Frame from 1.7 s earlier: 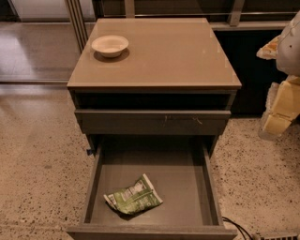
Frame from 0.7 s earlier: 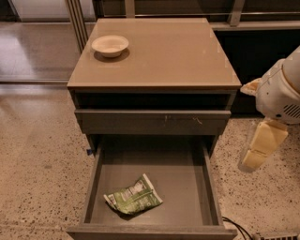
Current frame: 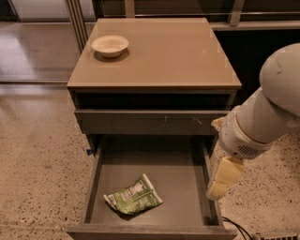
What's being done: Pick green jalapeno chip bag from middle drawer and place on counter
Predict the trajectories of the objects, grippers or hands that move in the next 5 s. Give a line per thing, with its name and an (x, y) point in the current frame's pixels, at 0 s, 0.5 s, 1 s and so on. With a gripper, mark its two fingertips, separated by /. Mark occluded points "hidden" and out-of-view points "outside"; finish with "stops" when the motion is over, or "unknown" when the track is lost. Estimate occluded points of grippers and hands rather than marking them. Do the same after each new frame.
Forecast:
robot gripper: (212, 197)/(212, 124) (204, 203)/(207, 131) (201, 209)/(204, 139) (192, 215)/(196, 150) (168, 214)/(176, 156) (152, 211)/(163, 157) (146, 212)/(157, 161) (138, 214)/(149, 164) (131, 218)/(141, 169) (124, 225)/(133, 174) (116, 232)/(126, 180)

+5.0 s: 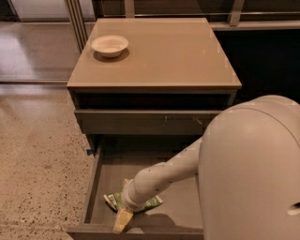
green jalapeno chip bag: (134, 197) (134, 197) (134, 197) (134, 197) (134, 197) (133, 199) (132, 201) (130, 200) (128, 200) (120, 189) (123, 169)
robot gripper: (116, 232)/(126, 180) (117, 222)/(125, 173) (116, 218)/(124, 172) (117, 219)/(124, 174) (119, 222)/(126, 179) (120, 220)/(125, 186) (120, 218)/(125, 193) (120, 213)/(123, 198) (119, 207)/(121, 198) (112, 194)/(115, 183) (118, 173)/(123, 161)

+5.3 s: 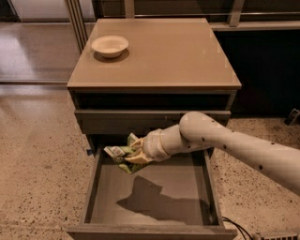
green jalapeno chip bag: (128, 154) (131, 128) (132, 105) (131, 89) (130, 83) (131, 66) (139, 53) (143, 57) (143, 64) (143, 65) (143, 67)
robot gripper: (125, 159)/(130, 146) (127, 131)/(132, 118) (126, 107)/(131, 92) (124, 90)/(129, 73) (123, 83)/(128, 66) (124, 66)/(129, 50) (131, 51)/(135, 37) (135, 56)/(138, 42) (135, 62)/(139, 50) (135, 66)/(137, 50) (134, 70)/(135, 51)

